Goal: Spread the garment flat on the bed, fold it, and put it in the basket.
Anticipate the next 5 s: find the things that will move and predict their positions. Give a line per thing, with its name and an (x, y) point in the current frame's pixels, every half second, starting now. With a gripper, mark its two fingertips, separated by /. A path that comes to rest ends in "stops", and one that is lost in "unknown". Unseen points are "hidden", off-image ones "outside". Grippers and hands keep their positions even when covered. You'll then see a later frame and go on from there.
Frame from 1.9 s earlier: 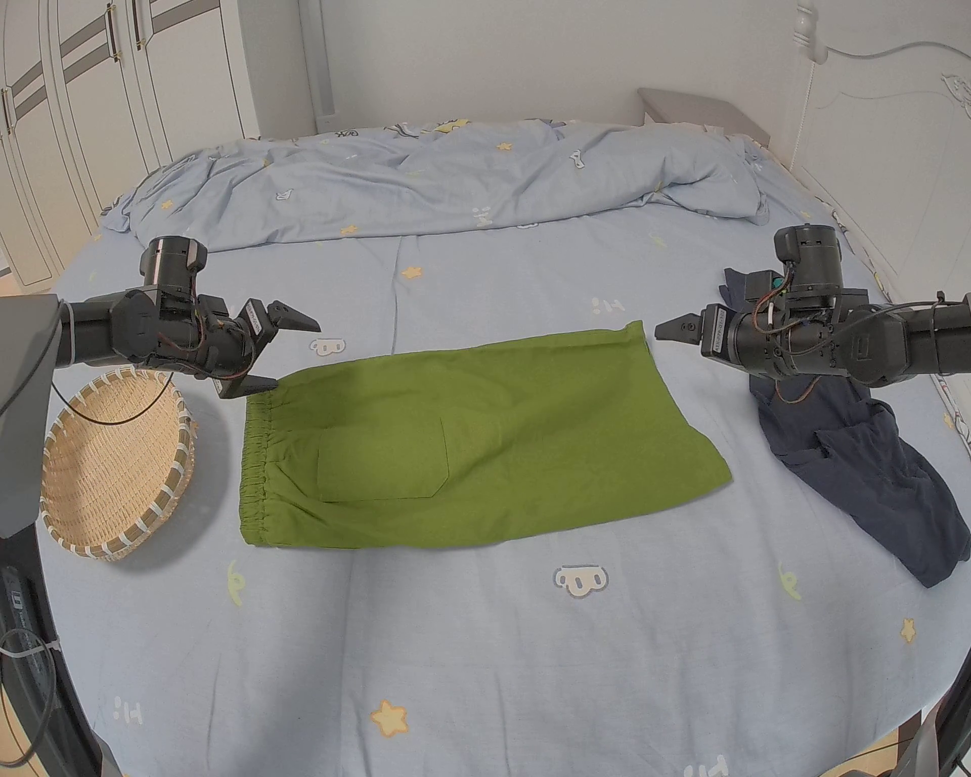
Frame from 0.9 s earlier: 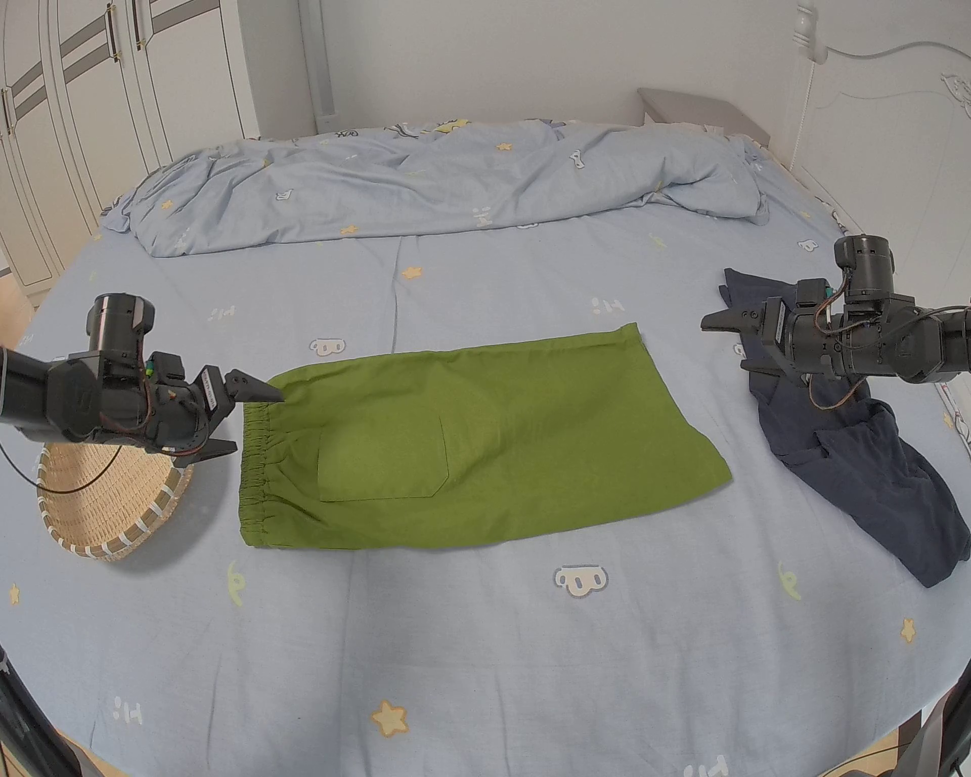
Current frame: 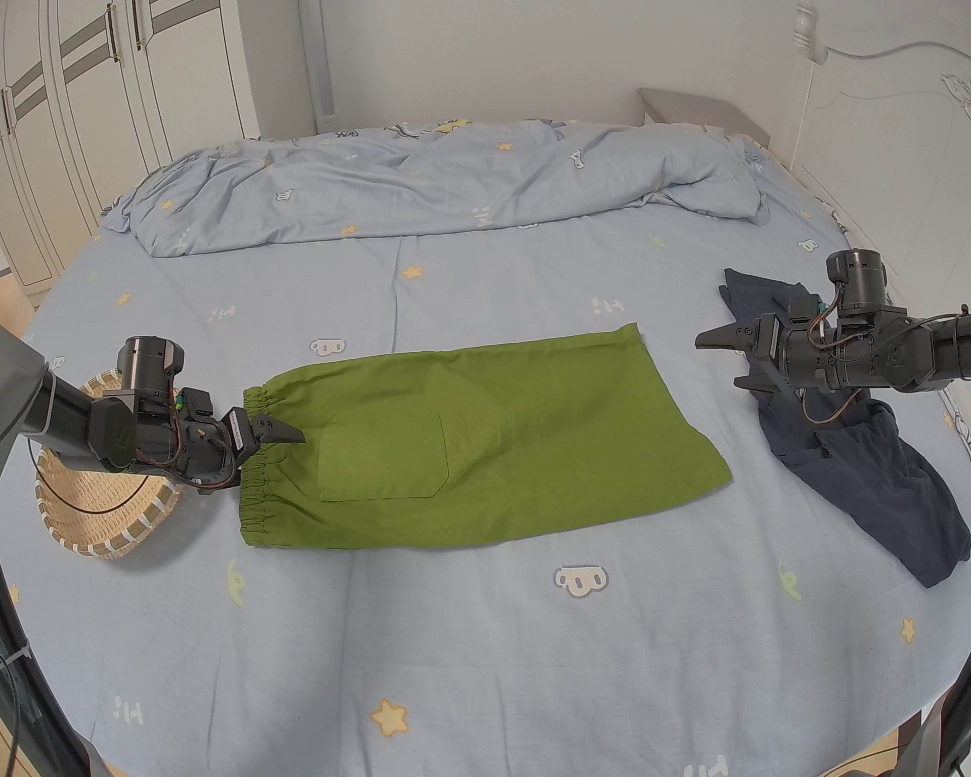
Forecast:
green shorts: (479, 443) (479, 443) (479, 443) (479, 443) (479, 443) (479, 443) (479, 445) (498, 499) (513, 613) (494, 631) (484, 629)
robot's left gripper: (257, 469)/(301, 433) (273, 461)/(306, 432) (286, 448)/(293, 442) (286, 447)/(293, 441) (286, 446)/(293, 440) (286, 446)/(293, 440) (279, 446)/(286, 439) (266, 488)/(274, 482) (257, 594)/(265, 591) (261, 605)/(270, 603) (248, 591)/(257, 589)
robot's right gripper: (698, 343)/(736, 381) (697, 348)/(735, 385) (693, 403)/(734, 428) (669, 428)/(713, 450) (651, 447)/(696, 466) (669, 450)/(685, 457) (687, 456)/(692, 458) (748, 516)/(752, 518) (778, 636)/(782, 637) (758, 661)/(789, 659) (755, 552)/(798, 564)

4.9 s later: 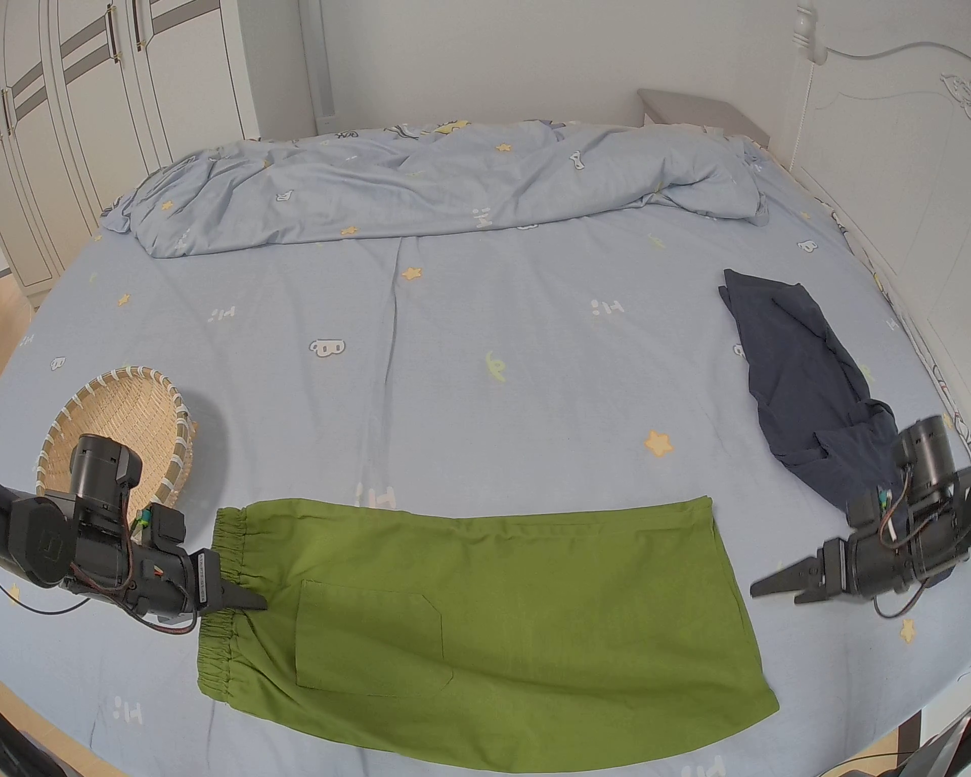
green shorts: (492, 630) (455, 625) (429, 610) (476, 599) (540, 610) (561, 622) (568, 631) (574, 637) (575, 637) stops
robot's left gripper: (254, 598)/(263, 596) (218, 563)/(226, 559) (206, 524)/(217, 519) (347, 503)/(366, 496) (512, 500)/(534, 490) (582, 528)/(634, 504) (628, 565)/(750, 482) (424, 555)/(519, 507) (396, 575)/(467, 556) (406, 580)/(475, 564) (434, 594)/(505, 584)
robot's right gripper: (754, 592)/(797, 599) (754, 507)/(796, 526) (753, 508)/(795, 527) (752, 508)/(795, 527) (751, 512)/(796, 529) (751, 511)/(796, 528) (751, 509)/(796, 527) (705, 499)/(750, 514) (559, 610)/(621, 616) (582, 648)/(641, 650) (621, 683)/(673, 687)

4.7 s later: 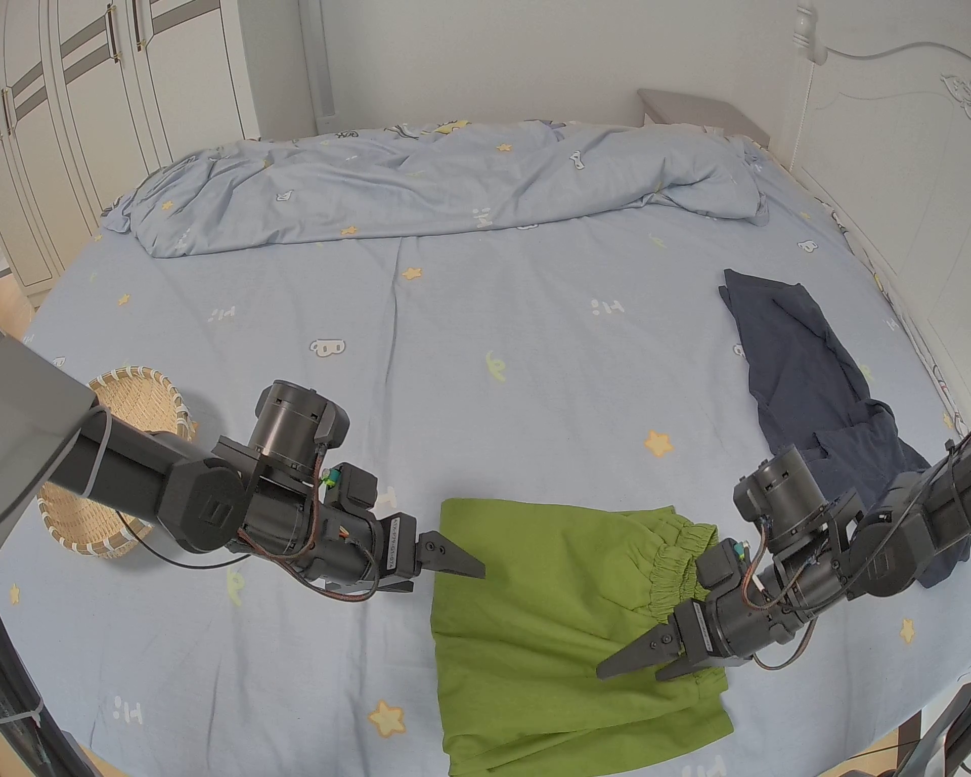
green shorts: (577, 637) (586, 637) (595, 637) (598, 636) (594, 626) (524, 586) (442, 553) (436, 559) (436, 562) (431, 525) (343, 440)
robot's left gripper: (414, 579)/(482, 564) (455, 603)/(527, 598) (490, 635)/(563, 636) (520, 623)/(577, 613) (533, 608)/(540, 607) (477, 543)/(484, 541) (425, 497)/(432, 495) (425, 503)/(433, 501) (433, 518)/(441, 517) (436, 471)/(444, 474) (289, 345)/(294, 346)
robot's right gripper: (602, 672)/(660, 674) (626, 686)/(675, 691) (638, 681)/(683, 690) (643, 673)/(686, 685) (643, 650)/(685, 668) (675, 484)/(710, 530) (711, 440)/(740, 492) stops

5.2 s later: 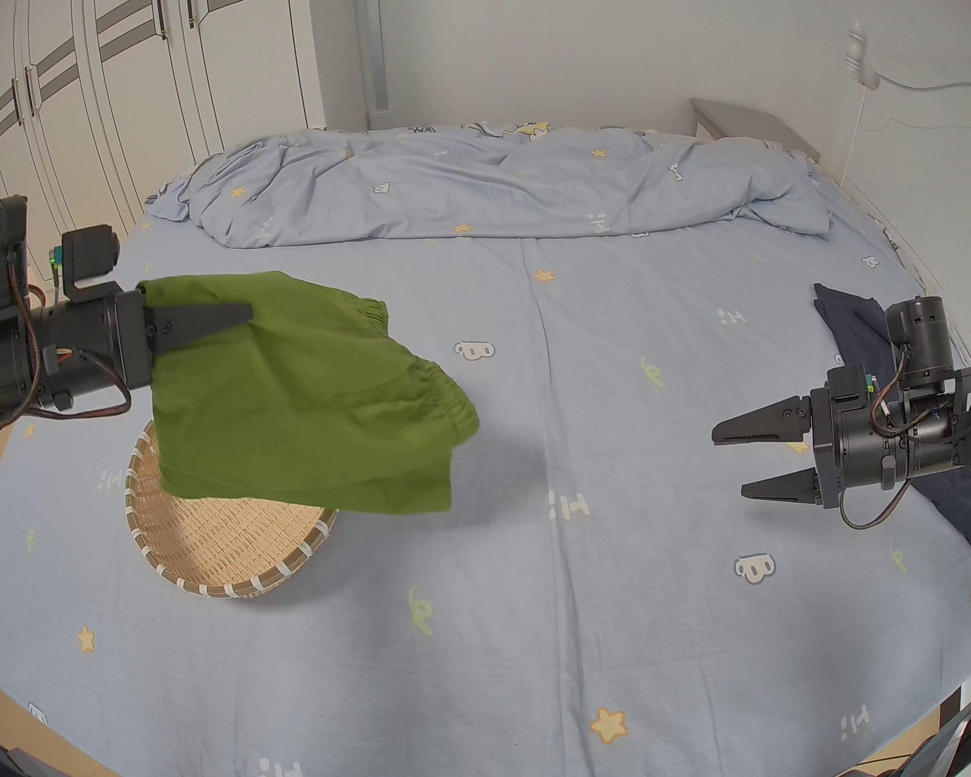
green shorts: (300, 401) (254, 419) (245, 456) (244, 477) (239, 481) stops
robot's left gripper: (241, 296)/(245, 296) (177, 299)/(180, 298) (165, 401)/(168, 399) (187, 472)/(191, 471) (188, 484)/(201, 481) (146, 448)/(195, 438) (99, 412)/(151, 408) (69, 523)/(120, 564) (98, 689)/outside (39, 657)/(110, 700) (44, 652)/(113, 689)
robot's right gripper: (716, 438)/(744, 489) (717, 437)/(745, 489) (712, 445)/(741, 494) (704, 457)/(734, 504) (703, 459)/(733, 505) (704, 458)/(735, 504) (721, 448)/(748, 492) (831, 536)/(846, 530) (901, 697)/(917, 640) (906, 650)/(955, 620) (888, 663)/(942, 626)

